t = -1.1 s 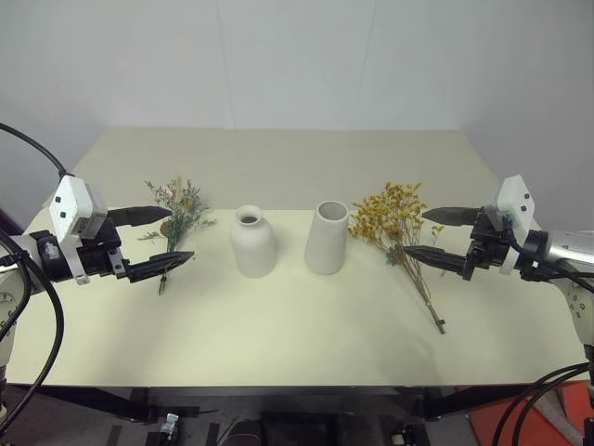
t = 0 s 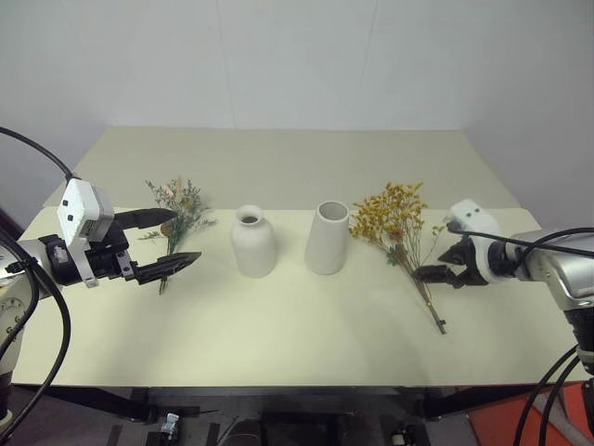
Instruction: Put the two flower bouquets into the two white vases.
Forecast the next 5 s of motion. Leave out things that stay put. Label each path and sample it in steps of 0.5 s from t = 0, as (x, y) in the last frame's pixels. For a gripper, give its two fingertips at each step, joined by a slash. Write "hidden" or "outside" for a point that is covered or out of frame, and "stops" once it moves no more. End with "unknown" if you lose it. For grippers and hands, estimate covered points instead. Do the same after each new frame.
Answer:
yellow flower bouquet: (396, 234) (396, 234) (399, 207) (414, 85) (370, 48) (326, 110) (305, 163) (314, 168) stops
left gripper: (177, 214)/(202, 253) (179, 216)/(205, 254) (179, 217)/(206, 255) (176, 211)/(205, 248) (180, 207)/(206, 245) (180, 209)/(205, 247) (169, 213)/(199, 244) (149, 226)/(182, 241) (154, 237)/(164, 252) (155, 244)/(165, 261) (166, 246)/(176, 260)
right gripper: (437, 259)/(412, 273) (424, 283)/(405, 291) (413, 261)/(408, 265) (392, 166)/(388, 169) (336, 128)/(332, 130) (327, 169)/(313, 178) (352, 190)/(327, 213) (377, 216)/(359, 248) (359, 210)/(345, 247) (302, 185)/(292, 230) (272, 195)/(260, 233)

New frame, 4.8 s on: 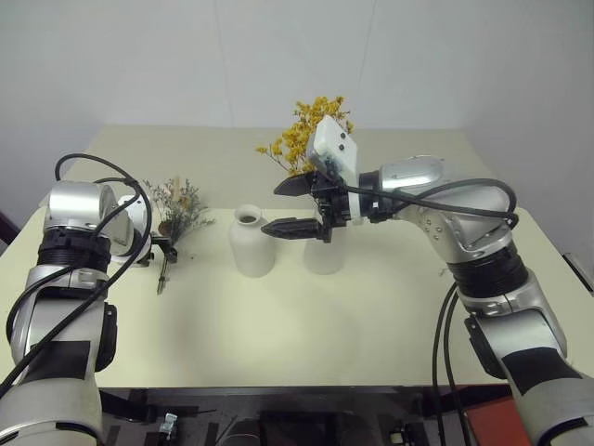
green mixed flower bouquet: (175, 221) (172, 222) (173, 221) (180, 162) (188, 103) (208, 81) (231, 84) (245, 87) (244, 120) (237, 164) (229, 183)
left gripper: (166, 244)/(176, 260) (167, 249)/(175, 260) (171, 254)/(175, 257) (176, 212)/(180, 215) (182, 170)/(185, 173) (204, 156)/(208, 159) (230, 163)/(233, 166) (245, 168)/(249, 171) (244, 172)/(253, 180) (224, 185)/(247, 208) (198, 214)/(223, 243)
right gripper: (273, 192)/(261, 230) (270, 200)/(260, 238) (269, 200)/(259, 239) (273, 200)/(262, 239) (277, 201)/(266, 239) (285, 199)/(272, 236) (299, 195)/(281, 231) (307, 193)/(287, 229) (306, 194)/(286, 229) (307, 197)/(287, 232) (313, 203)/(294, 237)

